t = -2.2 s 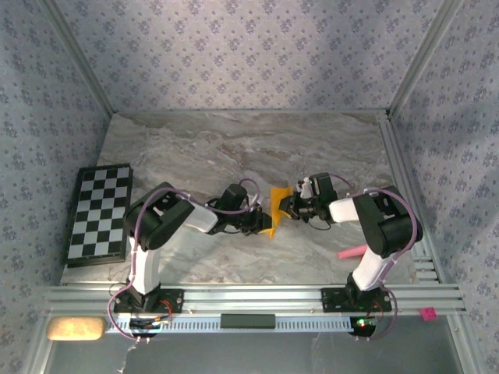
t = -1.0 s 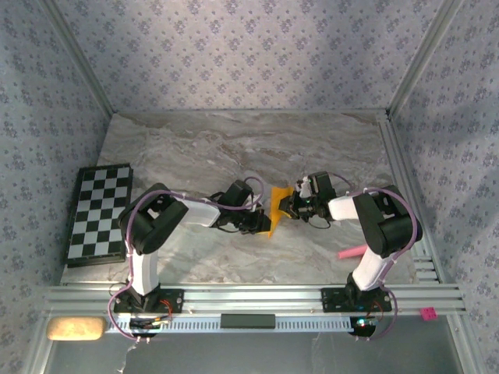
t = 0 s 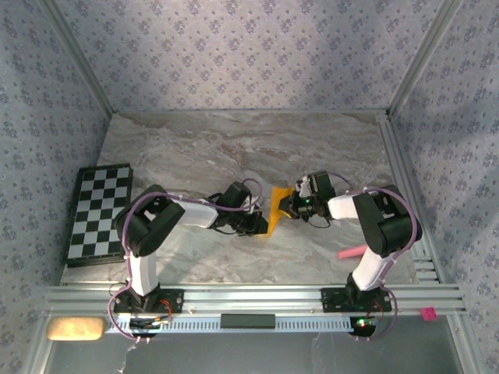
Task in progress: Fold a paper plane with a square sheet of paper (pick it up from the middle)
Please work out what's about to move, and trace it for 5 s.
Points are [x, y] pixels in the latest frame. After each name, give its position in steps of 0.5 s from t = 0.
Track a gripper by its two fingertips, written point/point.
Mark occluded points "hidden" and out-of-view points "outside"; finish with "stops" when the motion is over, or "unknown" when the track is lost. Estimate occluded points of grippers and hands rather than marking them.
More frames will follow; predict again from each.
robot's left gripper: [267, 234]/[269, 233] [263, 238]/[265, 238] [261, 236]/[263, 235] [279, 219]/[280, 219] [275, 222]/[276, 222] [272, 224]/[272, 224] [270, 228]/[270, 228] stops
robot's right gripper: [277, 209]/[278, 210] [277, 209]/[278, 210] [277, 209]/[278, 210] [277, 209]/[278, 210] [277, 209]/[278, 210] [277, 209]/[278, 210] [279, 201]/[282, 203] [272, 210]/[273, 210] [278, 211]/[280, 212] [289, 201]/[290, 202] [294, 188]/[296, 189]

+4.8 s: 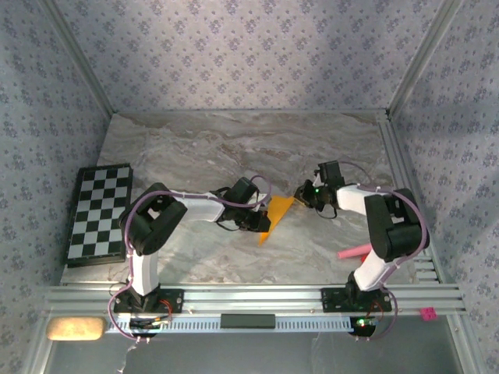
robot's left gripper: [269, 231]/[269, 231] [269, 231]/[269, 231] [269, 231]/[269, 231] [263, 234]/[264, 234] [269, 232]/[270, 232] [272, 233]/[274, 233] [268, 238]/[269, 238] [262, 242]/[263, 242] [252, 249]/[253, 249] [273, 227]/[274, 227] [268, 237]/[270, 237]
robot's right gripper: [295, 196]/[297, 198] [279, 207]/[280, 207] [273, 219]/[273, 219] stops

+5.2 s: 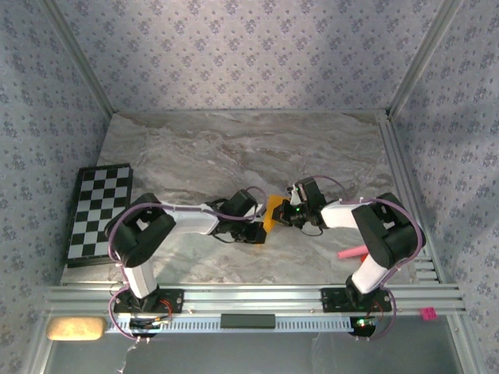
robot's left gripper: [263, 242]/[265, 242] [252, 249]/[254, 249] [267, 223]/[268, 223] [272, 223]/[273, 223] [271, 229]/[271, 229] [272, 228]/[272, 228] [270, 229]/[270, 229] [270, 228]/[271, 228] [271, 229]/[271, 229] [272, 224]/[277, 223] [262, 214]/[268, 213]
robot's right gripper: [273, 218]/[273, 218] [273, 218]/[273, 218] [273, 218]/[273, 218] [273, 217]/[273, 217] [273, 217]/[274, 217] [273, 217]/[274, 217] [283, 213]/[283, 213] [278, 216]/[279, 216] [301, 196]/[302, 197] [296, 209]/[299, 211] [295, 216]/[299, 218]

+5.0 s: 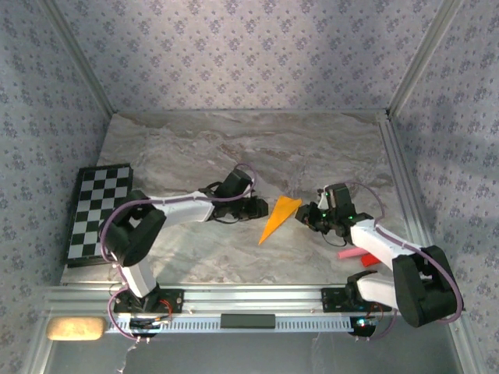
orange folded paper: [280, 215] [280, 215] [280, 215] [283, 215] [268, 205] [262, 205] [259, 209] [260, 213] stops
robot's left gripper: [262, 214]/[268, 213] [264, 222]/[269, 221] [268, 225]/[275, 225] [272, 227]/[275, 227] [263, 215]/[264, 215] [251, 217]/[252, 217] [251, 219]/[251, 219] [253, 223]/[255, 223] [255, 221]/[257, 221] [257, 222]/[261, 222] [257, 225]/[261, 225]
robot's right gripper: [295, 216]/[299, 218] [292, 220]/[295, 222] [288, 221]/[292, 224] [287, 221]/[291, 223] [285, 213]/[291, 217] [266, 207]/[274, 211] [262, 210]/[265, 213] [262, 212]/[264, 214] [263, 213]/[265, 215] stops

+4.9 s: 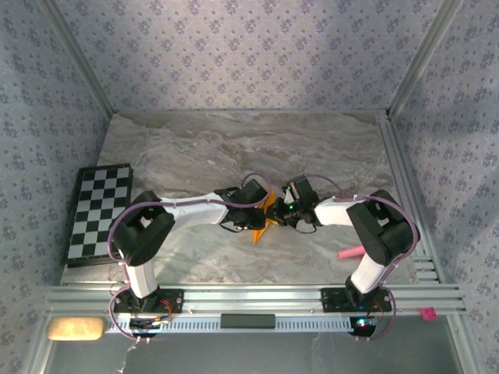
orange folded paper: [263, 213] [264, 213] [253, 207] [246, 199] stops
robot's left gripper: [257, 224]/[261, 224] [258, 227]/[261, 227] [256, 224]/[256, 224] [243, 214]/[244, 214] [240, 219]/[242, 219] [241, 220]/[243, 220] [240, 221]/[243, 221] [240, 219]/[246, 219] [240, 217]/[249, 217] stops
robot's right gripper: [266, 216]/[267, 217] [265, 216]/[267, 217] [265, 211]/[271, 215] [276, 207]/[284, 213] [277, 210]/[286, 215] [277, 210]/[286, 215] [277, 210]/[286, 215] [278, 209]/[286, 215] stops

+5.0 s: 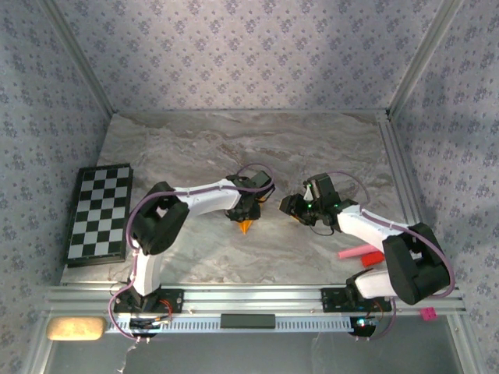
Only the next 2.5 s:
robot's left gripper: [239, 216]/[250, 215] [238, 207]/[251, 206] [172, 189]/[199, 181] [130, 194]/[158, 189] [136, 187]/[163, 183] [139, 183]/[165, 180]
robot's right gripper: [281, 208]/[290, 214] [285, 208]/[295, 213] [329, 181]/[357, 186] [331, 182]/[358, 182] stops

